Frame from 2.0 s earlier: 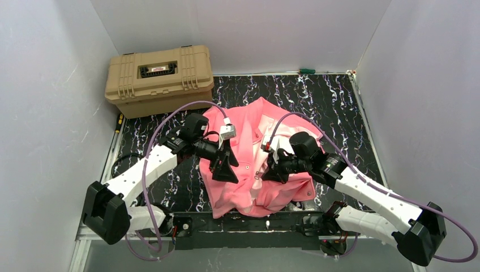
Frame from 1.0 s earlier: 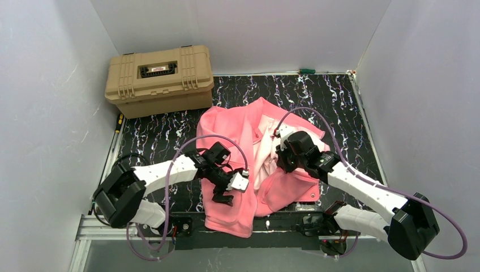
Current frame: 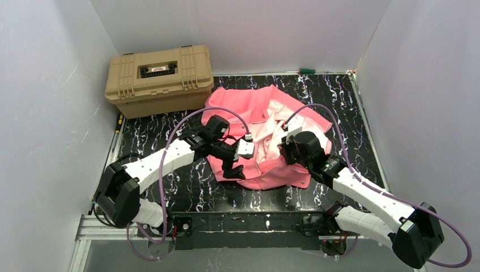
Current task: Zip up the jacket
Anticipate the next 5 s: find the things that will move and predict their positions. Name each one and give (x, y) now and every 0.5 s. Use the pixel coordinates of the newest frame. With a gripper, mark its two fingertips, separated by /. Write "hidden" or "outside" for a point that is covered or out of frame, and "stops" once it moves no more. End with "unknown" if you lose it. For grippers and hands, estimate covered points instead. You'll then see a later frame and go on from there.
robot's left gripper: (249, 159)/(246, 178) (253, 163)/(255, 178) (254, 165)/(255, 182) (252, 161)/(253, 169) (255, 138)/(257, 153) (247, 163)/(245, 183) (249, 182)/(245, 199) (247, 184)/(247, 185) (244, 149)/(244, 151) (232, 156)/(232, 157) (229, 145)/(230, 147)
robot's right gripper: (281, 150)/(281, 150) (276, 152)/(276, 152) (278, 152)/(278, 152) (279, 151)/(279, 151) (280, 150)/(280, 150) (279, 152)/(279, 152) (276, 151)/(276, 151) (278, 151)/(278, 151) (277, 147)/(277, 147) (286, 141)/(286, 141) (298, 140)/(298, 140)

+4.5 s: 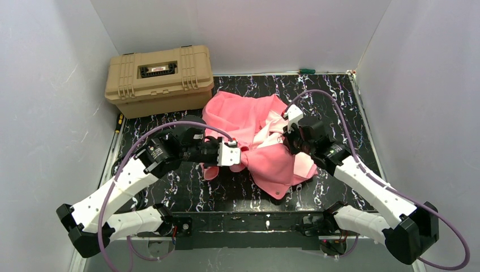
robot's left gripper: (232, 156)/(232, 157) (230, 144)/(230, 145) (245, 104)/(246, 106) (249, 129)/(249, 130) (243, 129)/(243, 130) (248, 133)/(248, 134) (253, 120)/(253, 122) (242, 121)/(243, 122) (246, 105)/(247, 107) (258, 108)/(259, 109) (259, 110)/(260, 112)
robot's right gripper: (286, 141)/(286, 141) (296, 140)/(296, 140) (271, 141)/(271, 141) (257, 133)/(257, 133) (263, 124)/(263, 124) (249, 127)/(249, 127) (255, 133)/(255, 133) (271, 143)/(271, 143) (261, 144)/(261, 144) (261, 132)/(261, 132) (260, 136)/(260, 136)

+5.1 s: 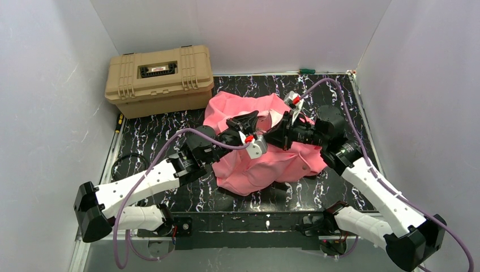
robot's left gripper: (259, 112)/(260, 114) (250, 114)/(251, 116) (253, 120)/(253, 122) (253, 121)/(254, 122) (254, 121)/(254, 123) (254, 121)/(254, 123) (254, 121)/(255, 122) (254, 121)/(255, 123) (255, 122)/(255, 123) (255, 118)/(256, 119) (256, 118)/(257, 120)
robot's right gripper: (259, 136)/(259, 136) (259, 145)/(259, 145) (256, 142)/(256, 142) (257, 141)/(257, 141) (257, 142)/(257, 142) (259, 140)/(259, 140) (260, 139)/(260, 139) (263, 138)/(263, 138) (267, 133)/(267, 133) (270, 140)/(270, 140) (262, 138)/(262, 138)

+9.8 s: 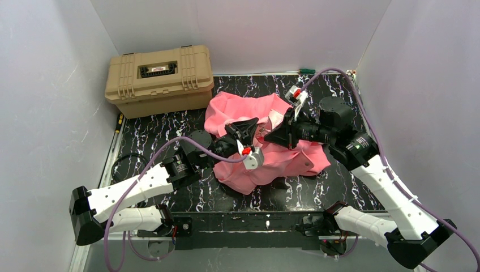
robot's left gripper: (259, 119)/(259, 121) (260, 126)/(260, 127) (259, 126)/(259, 127) (249, 147)/(253, 173) (265, 143)/(258, 159) (270, 163)/(255, 180) (275, 175)/(264, 187) (264, 165)/(262, 168) (259, 149)/(259, 154) (254, 133)/(255, 138) (248, 116)/(248, 121)
robot's right gripper: (264, 136)/(264, 136) (265, 138)/(265, 138) (268, 141)/(268, 141) (276, 158)/(276, 158) (282, 167)/(282, 167) (284, 165)/(284, 165) (286, 165)/(286, 165) (286, 166)/(286, 166) (282, 166)/(282, 166) (276, 157)/(276, 157) (273, 131)/(273, 131)

